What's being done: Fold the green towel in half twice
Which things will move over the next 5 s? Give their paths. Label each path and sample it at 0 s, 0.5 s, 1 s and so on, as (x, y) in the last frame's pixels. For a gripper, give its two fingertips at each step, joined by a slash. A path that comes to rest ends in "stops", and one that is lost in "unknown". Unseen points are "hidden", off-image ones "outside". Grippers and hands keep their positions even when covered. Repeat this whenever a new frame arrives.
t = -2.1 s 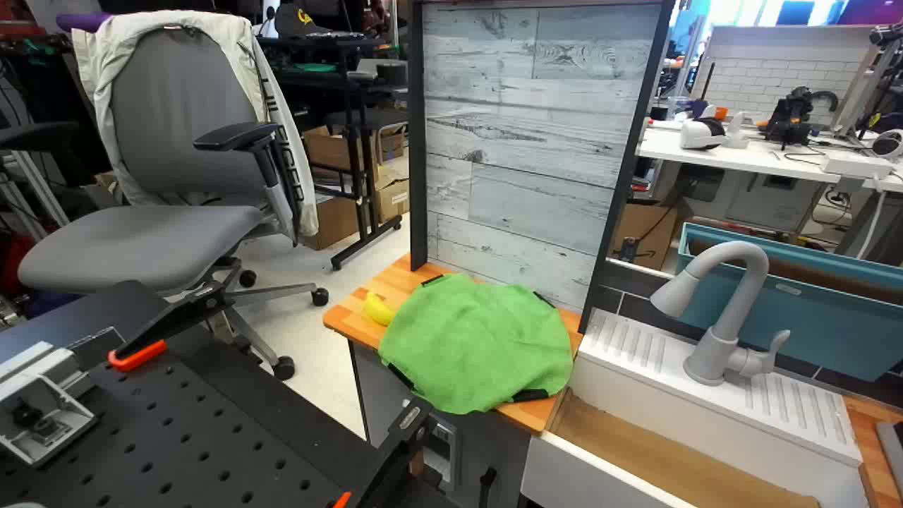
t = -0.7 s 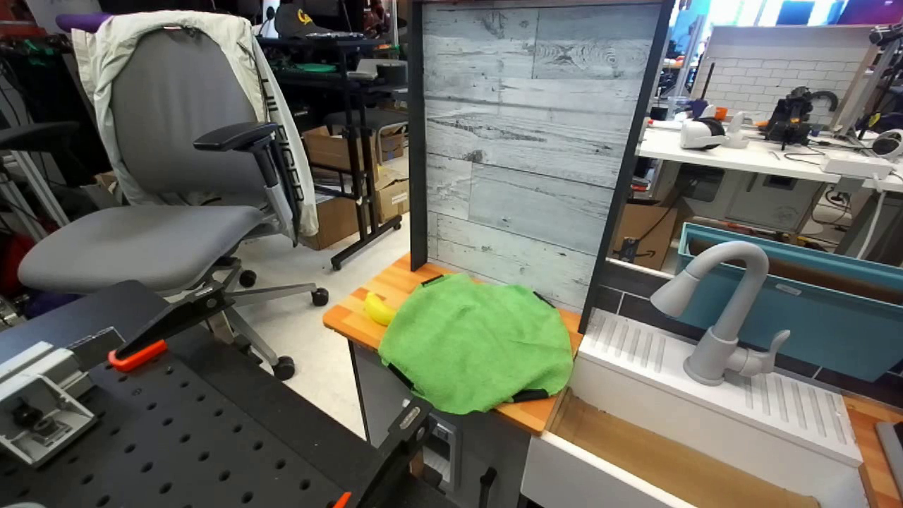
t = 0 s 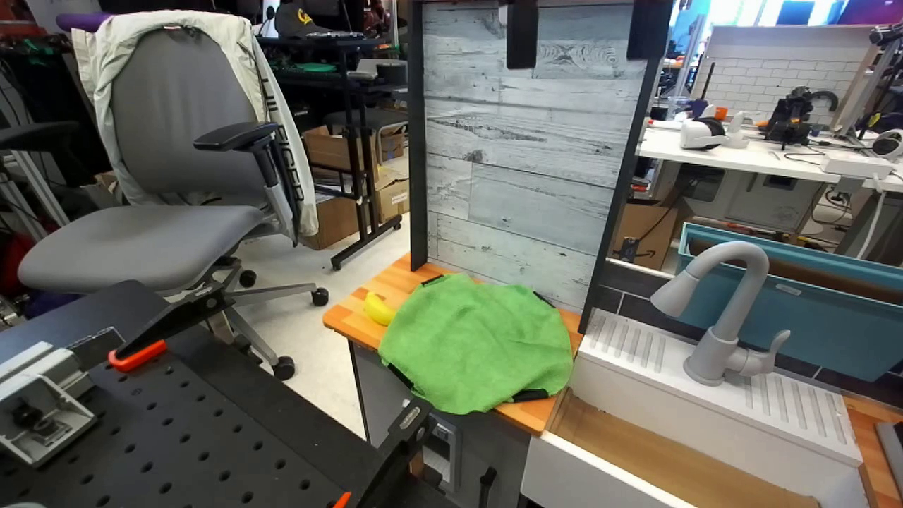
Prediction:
green towel: (476, 343) (476, 343) (476, 343) (476, 343) (476, 343) (476, 343) (476, 343) (479, 346) (488, 353) (497, 358) (494, 357)
gripper: (647, 61)/(530, 71) (615, 206)/(541, 187) (599, 292)/(539, 264) (604, 293)/(544, 266) (568, 340)/(516, 308) (563, 406)/(515, 365) (562, 410)/(521, 368) (564, 417)/(526, 377) (561, 407)/(545, 391) (562, 404)/(559, 401) (562, 401)/(559, 398)

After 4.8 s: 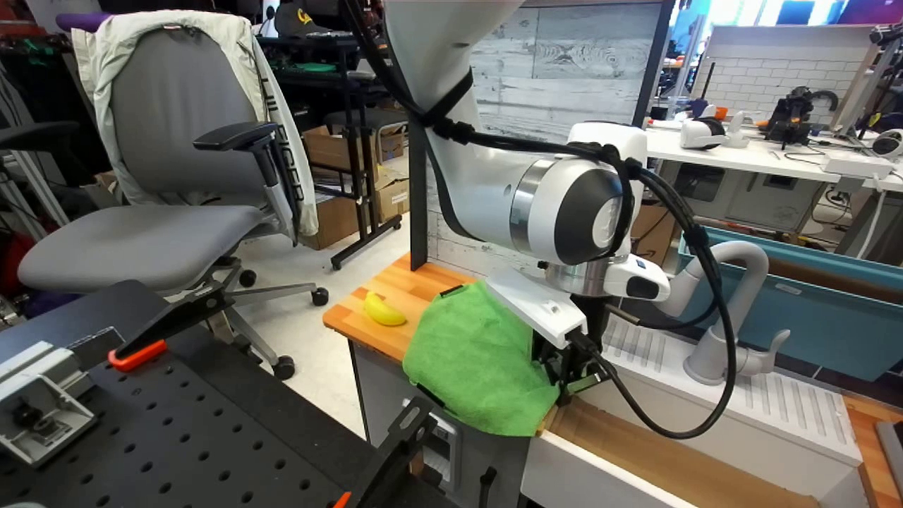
green towel: (497, 358) (490, 354) (483, 348) (474, 329) (467, 312) (464, 311) (463, 311) (464, 314) (466, 316) (470, 318) (475, 319)
gripper: (562, 403)/(559, 400) (562, 396)/(559, 394) (537, 359)/(534, 356) (513, 303)/(511, 301) (468, 280)/(466, 278) (459, 276)/(457, 275) (461, 289)/(459, 288) (467, 302)/(460, 297) (484, 311)/(459, 293) (488, 314)/(457, 292) (504, 312)/(470, 289)

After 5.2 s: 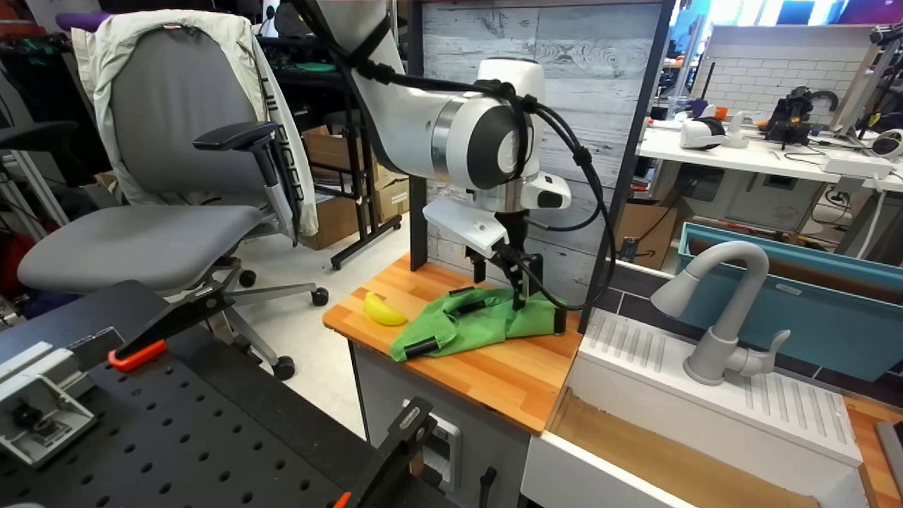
gripper: (517, 307)/(480, 283) (532, 300)/(489, 276) (531, 302)/(489, 278) (519, 310)/(475, 287) (502, 322)/(454, 305) (492, 320)/(444, 302) (475, 325)/(427, 306) (465, 347)/(419, 333) (448, 344)/(431, 340) (439, 341)/(438, 341) (443, 333)/(442, 333)

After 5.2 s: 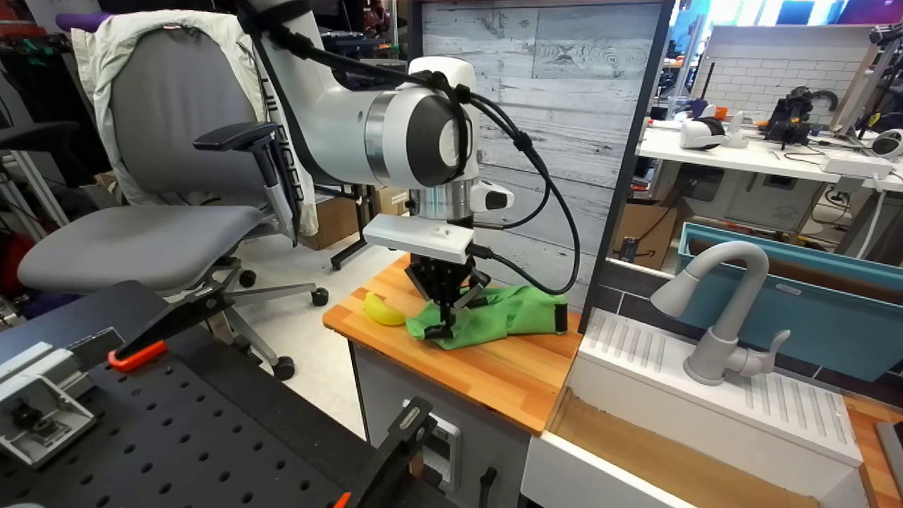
green towel: (485, 315) (501, 308) (510, 307) (515, 307) (514, 319) (513, 320) (512, 319) (503, 314) (494, 310) (487, 308) (487, 308)
gripper: (449, 324)/(448, 323) (486, 294)/(485, 294) (528, 266)/(527, 266) (538, 271)/(537, 271) (527, 309)/(526, 308) (525, 331)/(522, 330) (538, 336)/(512, 322) (537, 339)/(496, 317) (535, 339)/(495, 317) (522, 327)/(483, 303) (506, 319)/(468, 289)

